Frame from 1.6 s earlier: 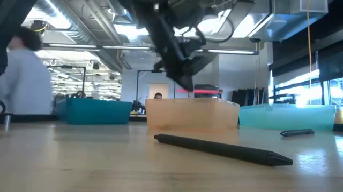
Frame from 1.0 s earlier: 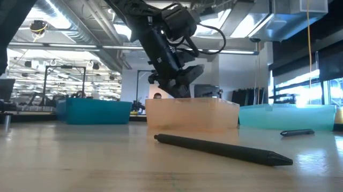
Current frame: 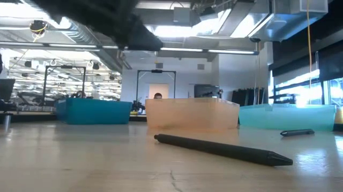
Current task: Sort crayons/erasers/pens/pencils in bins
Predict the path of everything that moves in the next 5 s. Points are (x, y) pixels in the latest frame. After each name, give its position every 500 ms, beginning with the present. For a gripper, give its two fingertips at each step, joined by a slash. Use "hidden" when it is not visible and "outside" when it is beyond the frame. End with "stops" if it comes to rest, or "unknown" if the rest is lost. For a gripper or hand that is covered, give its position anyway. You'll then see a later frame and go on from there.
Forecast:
black pen: (297, 132) (297, 132) (297, 132) (297, 132) (297, 132) (278, 106) (259, 80) (258, 75) (273, 100) hidden hidden
robot's left gripper: (161, 49)/(164, 47) (138, 60)/(136, 57) (130, 61)/(124, 57) (131, 57)/(125, 53) (128, 64)/(122, 61) (130, 65)/(124, 62) (130, 65)/(124, 62) (129, 66)/(124, 62) (131, 66)/(126, 63) (129, 75)/(126, 73) (129, 75)/(126, 73)
robot's right gripper: outside (190, 17)/(195, 21) (270, 63)/(267, 65) (325, 79)/(308, 76) (309, 125)/(293, 120) (300, 138)/(296, 137) (260, 89)/(257, 88) (251, 72)/(253, 72) (268, 102)/(272, 100) (231, 78)/(238, 82) (191, 60)/(198, 70)

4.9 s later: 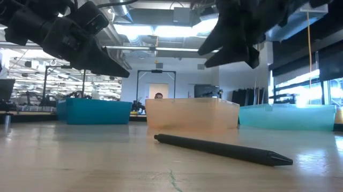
black pen: (223, 150) (224, 151) (224, 152) (224, 154) (229, 154) (229, 151) (227, 139) (224, 123) (221, 107) (243, 59) (272, 88)
orange plastic bin: (192, 114) (192, 114) (192, 114) (192, 114) (192, 114) (192, 114) (193, 114) (195, 115) (197, 115) (202, 115) (203, 115)
robot's left gripper: (129, 75)/(126, 73) (128, 75)/(126, 72) (127, 78)/(125, 75) (127, 78)/(124, 75) (128, 78)/(125, 75) (129, 79)/(127, 77) (129, 79)/(127, 77) (129, 79)/(127, 77) (127, 94)/(125, 93) (131, 93)/(129, 91) (133, 89)/(132, 87)
robot's right gripper: (199, 55)/(205, 66) (148, 135)/(157, 129) (178, 163)/(184, 153) (175, 102)/(172, 100) (198, 130)/(178, 122) (209, 135)/(189, 129) (221, 138)/(200, 135) (223, 154)/(219, 153) (238, 107)/(235, 108) (242, 52)/(242, 52) (277, 90)/(278, 90)

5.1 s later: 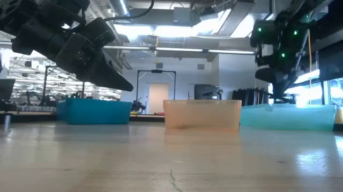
robot's left gripper: (133, 89)/(132, 87) (133, 89)/(134, 88) (133, 89)/(134, 88) (191, 103)/(189, 102) (328, 82)/(327, 81) outside (255, 105)/(252, 107) (186, 79)/(184, 80) (134, 66)/(135, 67) (129, 56)/(131, 58) (129, 57)/(131, 58)
robot's right gripper: (276, 96)/(277, 96) (276, 101)/(282, 100) (258, 84)/(262, 83) (227, 50)/(230, 50) (222, 42)/(224, 43) (281, 53)/(279, 58) outside outside outside outside outside

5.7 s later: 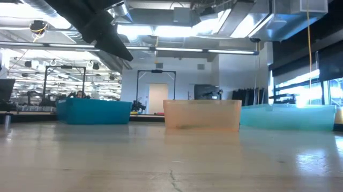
black pen: hidden hidden hidden (249, 73) (270, 98) hidden hidden hidden hidden hidden hidden
robot's left gripper: (130, 58)/(132, 59) (132, 57)/(134, 58) (132, 58)/(134, 59) (135, 61)/(138, 61) (132, 72)/(134, 73) (135, 71)/(137, 71) stops
robot's right gripper: outside outside (327, 128)/(321, 126) (244, 71)/(246, 70) (267, 103)/(270, 101) (257, 88)/(264, 86) (261, 80)/(267, 81) outside outside outside (324, 130)/(324, 129)

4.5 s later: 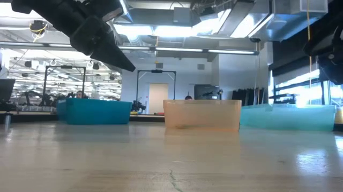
black pen: hidden hidden hidden hidden hidden hidden hidden hidden hidden (301, 91) (284, 71)
robot's left gripper: (134, 69)/(135, 69) (135, 69)/(135, 70) (131, 72)/(132, 74) (130, 70)/(132, 72) (130, 71)/(131, 73) (127, 74)/(127, 77) (128, 77)/(129, 79) (128, 76)/(129, 79) (131, 76)/(133, 77) (131, 78)/(133, 79) (131, 79)/(133, 79)
robot's right gripper: outside (315, 125)/(315, 125) (325, 85)/(318, 84) outside outside outside outside outside outside (273, 86)/(272, 85) (264, 58)/(267, 57)

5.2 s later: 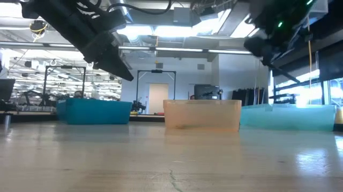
black pen: (281, 71) (278, 95) hidden hidden hidden hidden hidden hidden hidden hidden hidden
robot's left gripper: (131, 79)/(133, 79) (119, 91)/(121, 93) (141, 81)/(143, 82) (127, 23)/(128, 21) (104, 22)/(103, 20) (94, 18)/(94, 18) (89, 18)/(89, 18) (90, 26)/(90, 26) (90, 30)/(89, 30) stops
robot's right gripper: (264, 64)/(267, 63) (264, 89)/(267, 88) (243, 85)/(253, 82) (191, 37)/(195, 40) (200, 3)/(200, 3) (226, 7)/(226, 7) (255, 11)/(255, 11) (270, 17)/(270, 17) (277, 19)/(277, 19) (271, 34)/(271, 34) (261, 47)/(261, 48)

